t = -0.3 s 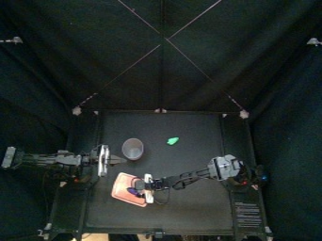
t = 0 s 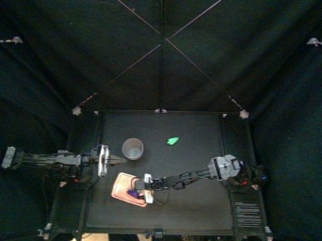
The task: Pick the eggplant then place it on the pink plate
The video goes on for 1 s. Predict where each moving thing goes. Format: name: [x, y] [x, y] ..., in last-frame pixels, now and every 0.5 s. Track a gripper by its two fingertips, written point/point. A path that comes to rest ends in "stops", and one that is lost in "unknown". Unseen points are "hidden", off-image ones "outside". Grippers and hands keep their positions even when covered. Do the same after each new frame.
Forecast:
right gripper: [134, 184]/[135, 197] [145, 169]/[143, 180] [164, 163]/[163, 174]

